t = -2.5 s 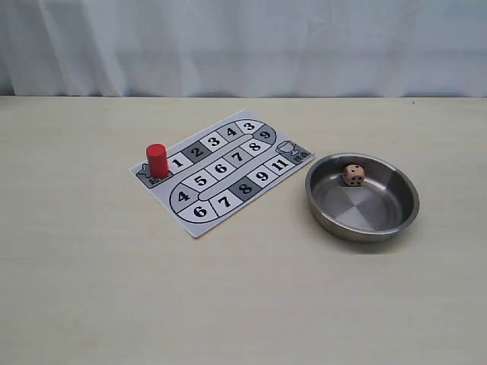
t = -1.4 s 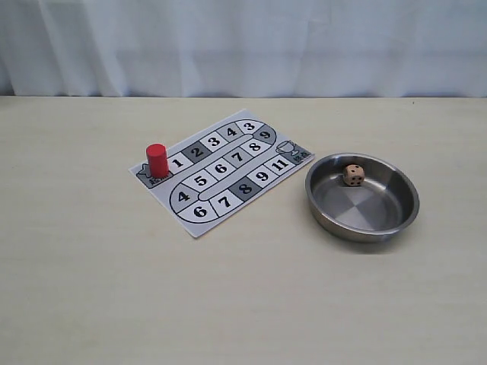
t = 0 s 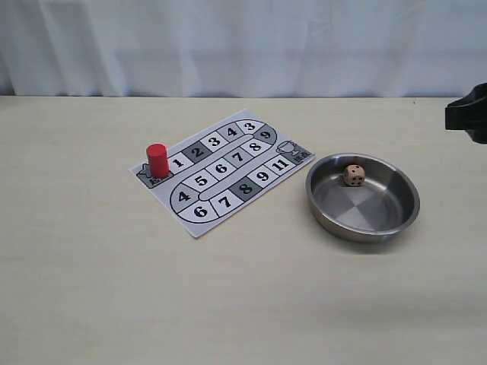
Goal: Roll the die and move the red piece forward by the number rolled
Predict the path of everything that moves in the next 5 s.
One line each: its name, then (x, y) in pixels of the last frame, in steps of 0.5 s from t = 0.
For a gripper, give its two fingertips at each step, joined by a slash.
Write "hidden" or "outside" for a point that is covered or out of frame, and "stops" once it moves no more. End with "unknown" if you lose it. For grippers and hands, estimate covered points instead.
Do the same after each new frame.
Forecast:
wooden die: (353, 175) (353, 175) (353, 175) (353, 175) (353, 175) (353, 175) (353, 173) (353, 171) (359, 144) (358, 148) (358, 151)
robot's right gripper: (449, 111)/outside (399, 127)/(436, 124) (326, 149)/(358, 143) (336, 166)/(367, 165) (340, 170)/(370, 171) (336, 174)/(365, 174) (337, 177)/(362, 177) (341, 177)/(361, 177) (356, 138)/(378, 135) (433, 132)/(456, 133) (375, 130)/(403, 135)

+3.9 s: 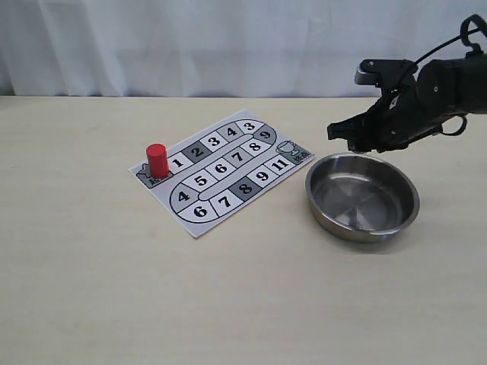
wooden die: (359, 144) (359, 147) (358, 150) (292, 160) (269, 163) stops
robot's right gripper: (350, 145)/(371, 144) (426, 125)/(450, 125) (392, 139)/(411, 140) (367, 121)/(411, 129) (384, 120)/(400, 123) (335, 113)/(337, 113) (285, 134)/(287, 133) (280, 164)/(282, 163) (280, 182)/(282, 182) stops

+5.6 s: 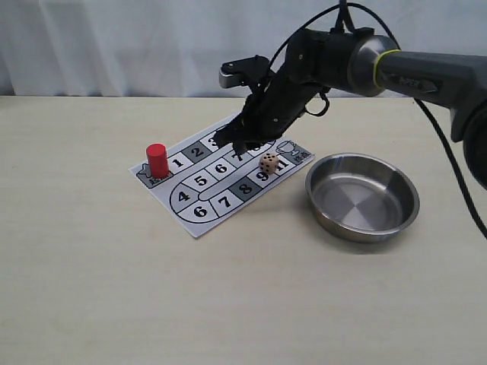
red cylindrical game piece: (157, 160) (157, 160) (157, 160) (157, 160) (157, 160) (160, 159) (164, 157) (169, 155) (172, 155) (188, 141) (216, 134)
robot's right gripper: (238, 151)/(249, 147) (174, 124)/(202, 120) (142, 138)/(169, 130) (133, 148)/(160, 138) (140, 160)/(165, 147) (144, 160)/(163, 150) (154, 150)/(172, 140) (152, 145)/(171, 135) (155, 154)/(174, 146) (174, 137)/(193, 129) (203, 131)/(221, 124)

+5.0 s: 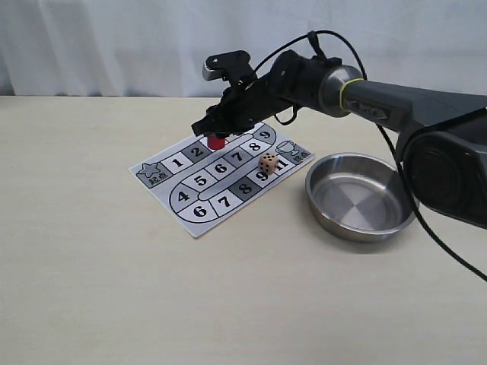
red cylindrical game piece: (216, 134) (202, 142) (203, 142) (216, 142) (221, 143) (216, 144) (218, 135) (224, 124) (225, 129) (221, 134) (231, 121)
robot's right gripper: (203, 131)/(221, 124) (190, 140)/(208, 133) (191, 143)/(208, 136) (199, 134)/(216, 126) (229, 133)/(243, 123) (208, 146)/(217, 131) (203, 147)/(211, 132) (224, 116)/(233, 103) (218, 131)/(227, 119) (211, 141)/(220, 128) (211, 128)/(220, 115)

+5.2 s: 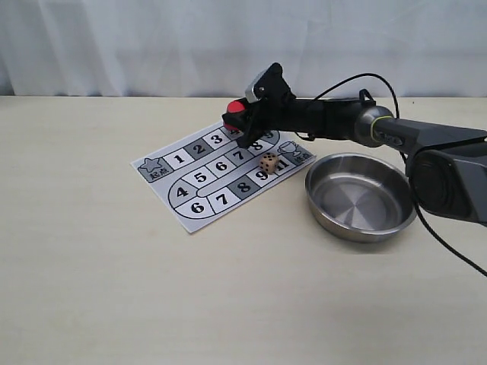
red cylindrical game piece: (234, 116) (240, 112) (247, 107) (254, 113) (250, 114) stops
robot's right gripper: (224, 120)/(234, 107) (232, 123)/(244, 111) (237, 111)/(249, 99) (244, 115)/(257, 105) (240, 116)/(261, 104) (247, 91)/(273, 85) (305, 101)/(308, 101) (395, 152)/(397, 152) (423, 151)/(425, 151) (422, 146)/(425, 146) (485, 145)/outside

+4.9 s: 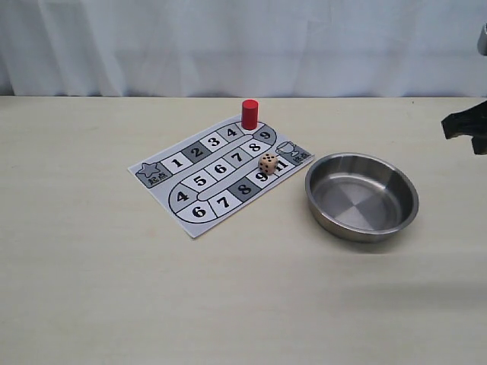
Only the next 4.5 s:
robot's right gripper: (478, 144)/(482, 144) outside outside outside outside outside outside stops

